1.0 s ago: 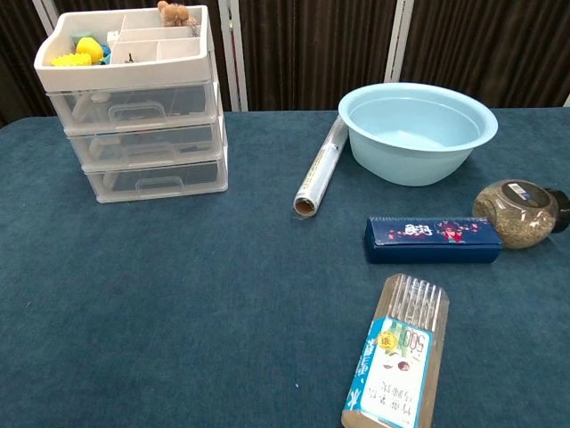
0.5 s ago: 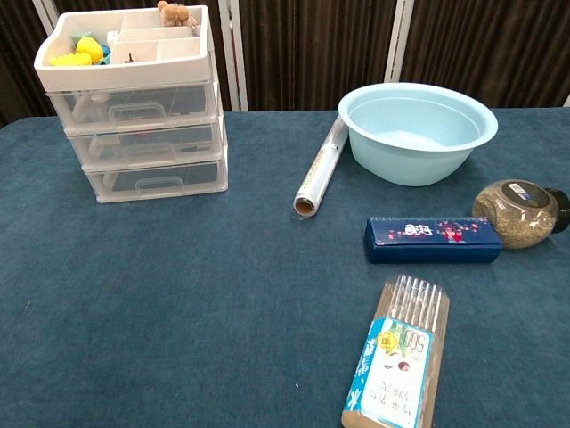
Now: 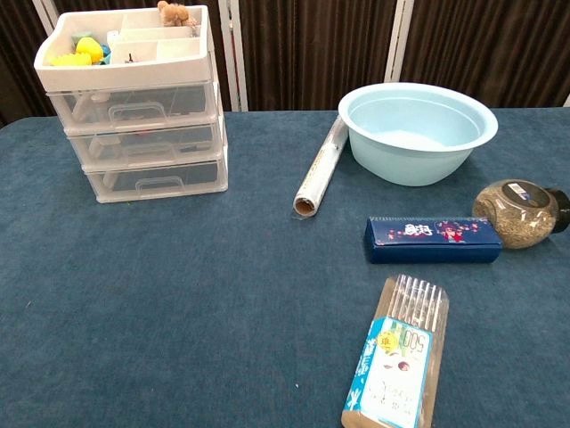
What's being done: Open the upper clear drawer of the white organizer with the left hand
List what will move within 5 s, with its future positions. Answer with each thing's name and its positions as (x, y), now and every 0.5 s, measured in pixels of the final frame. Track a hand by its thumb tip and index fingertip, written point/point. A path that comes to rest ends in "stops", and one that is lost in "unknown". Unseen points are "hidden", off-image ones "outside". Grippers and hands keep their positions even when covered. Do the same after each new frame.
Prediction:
upper clear drawer: (136, 98) (136, 98) (136, 98) (136, 98) (136, 98) (140, 104) (139, 111) (139, 111) (139, 111) (140, 112) (147, 117)
left robot hand: outside (77, 158)/(90, 128) (136, 144)/(140, 122) (154, 133)/(156, 114) (159, 135)/(164, 120) (159, 137)/(174, 129) (138, 158)/(163, 149) (120, 142)/(151, 126) (90, 90)/(124, 76) (75, 117)/(105, 113) (85, 132)/(116, 134)

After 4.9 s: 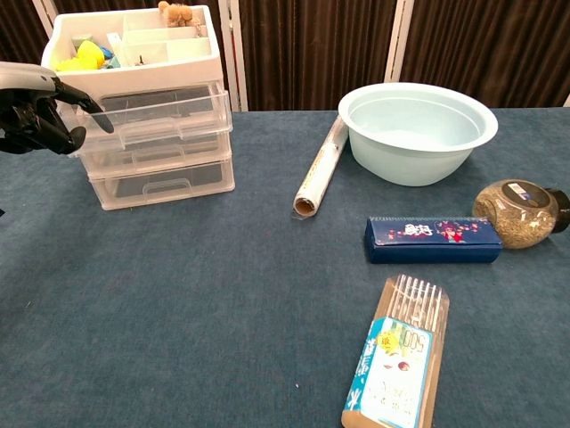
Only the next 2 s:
upper clear drawer: (145, 115) (153, 124) (158, 133) stops
left robot hand: (83, 129)/(112, 131) (95, 141)/(129, 144) (93, 154)/(130, 150) (56, 178)/(89, 131) (35, 192)/(65, 120)

